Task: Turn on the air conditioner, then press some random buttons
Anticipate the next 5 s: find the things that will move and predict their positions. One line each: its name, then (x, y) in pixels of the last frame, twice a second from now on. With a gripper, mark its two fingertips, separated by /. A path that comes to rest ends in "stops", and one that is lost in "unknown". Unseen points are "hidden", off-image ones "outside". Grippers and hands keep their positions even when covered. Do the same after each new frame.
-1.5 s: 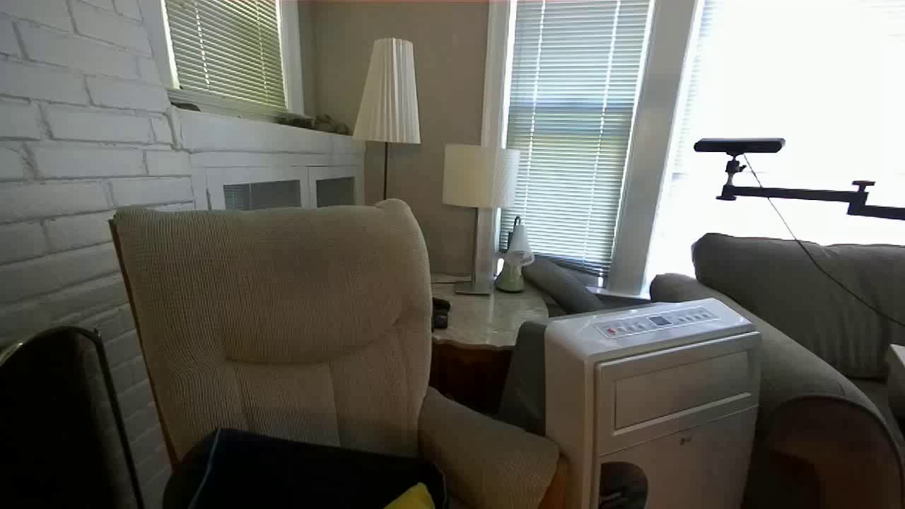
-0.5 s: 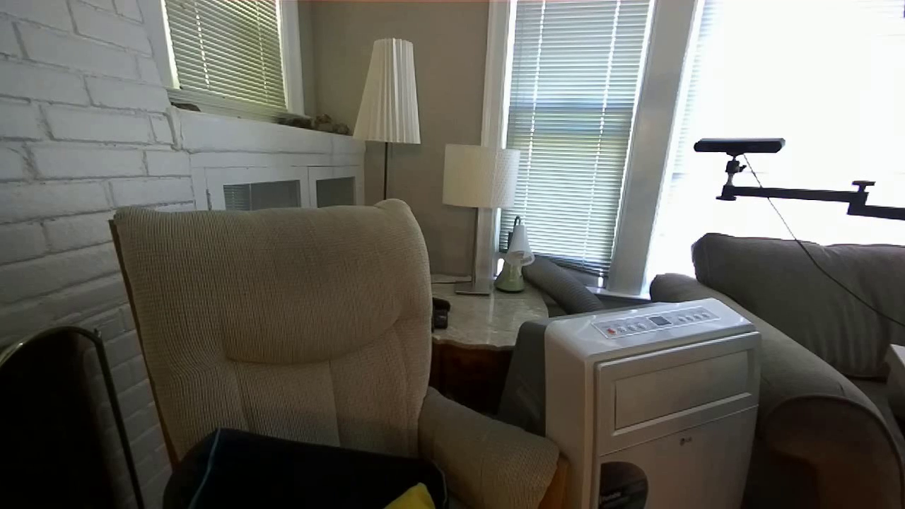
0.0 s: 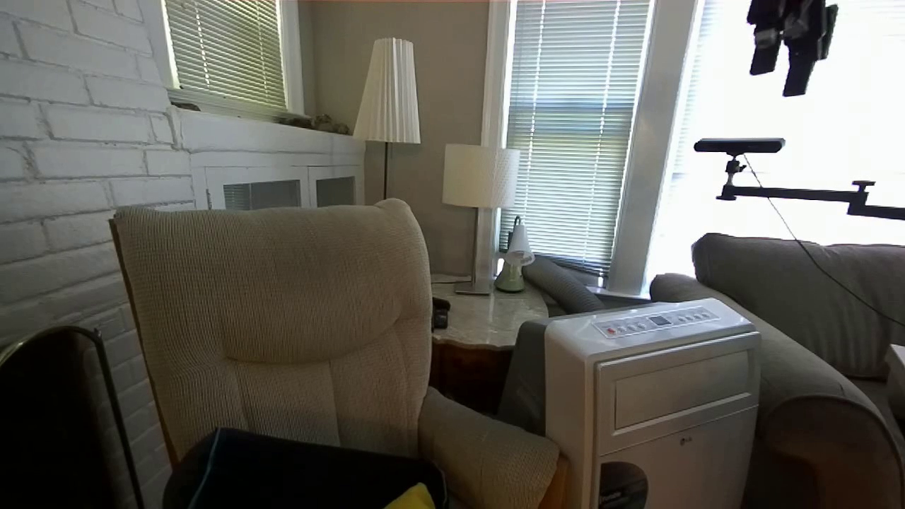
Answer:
gripper: (787, 97)/(755, 77) (727, 161)/(694, 155) (695, 204)/(662, 203) (680, 237)/(646, 240) (685, 253)/(650, 257) (682, 261)/(648, 267) (648, 287)/(627, 290) (622, 312)/(620, 312) (615, 323)/(614, 324) (611, 329)/(610, 329) (610, 331)/(610, 331)

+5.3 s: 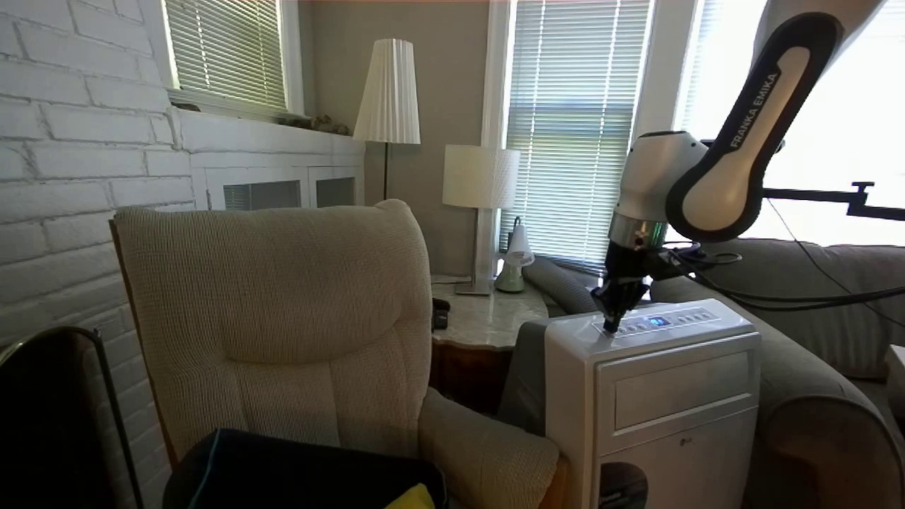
gripper: (610, 330)/(609, 330) (621, 310)/(612, 312) (652, 284)/(621, 291) (670, 269)/(626, 276) (677, 264)/(633, 269) (688, 254)/(647, 260) (706, 244)/(669, 251) (728, 241)/(693, 249) (740, 239)/(709, 249) stops

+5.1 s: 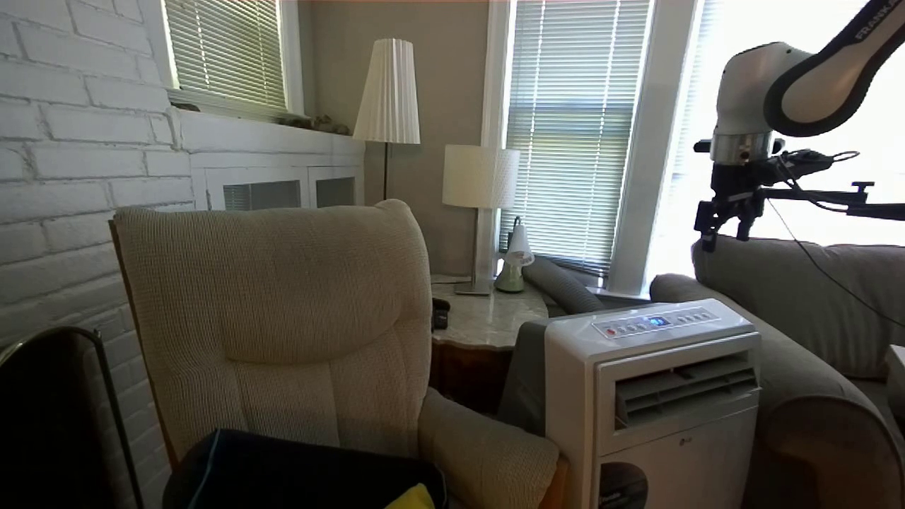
gripper: (740, 241)/(709, 251) (733, 251)/(704, 261) (720, 274)/(708, 278) (713, 293)/(713, 293) (715, 301)/(715, 301) (712, 306)/(712, 306) (710, 309)/(710, 309) stops

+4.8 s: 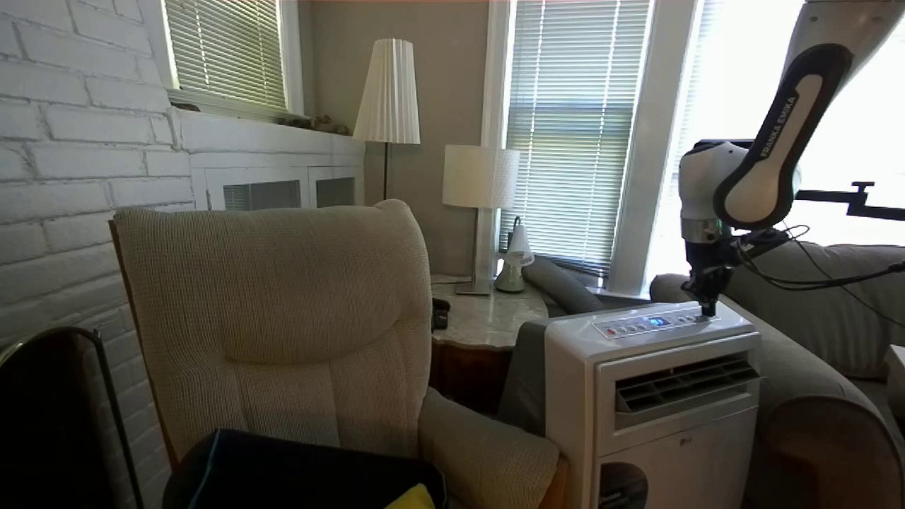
gripper: (709, 315)/(709, 315) (703, 309)/(703, 309) (706, 278)/(692, 286) (694, 252)/(667, 265) (686, 250)/(660, 261) (686, 250)/(660, 261) (699, 258)/(672, 270) (699, 270)/(681, 277) (690, 288)/(688, 289) (692, 303)/(692, 303) (689, 311)/(688, 311)

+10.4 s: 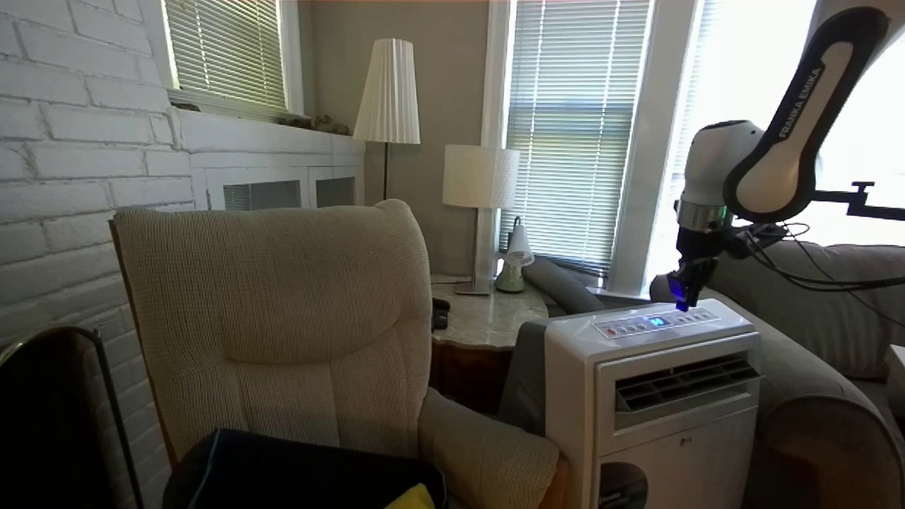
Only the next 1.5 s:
gripper: (689, 305)/(681, 309) (691, 270)/(668, 280) (690, 238)/(659, 246) (696, 227)/(662, 233)

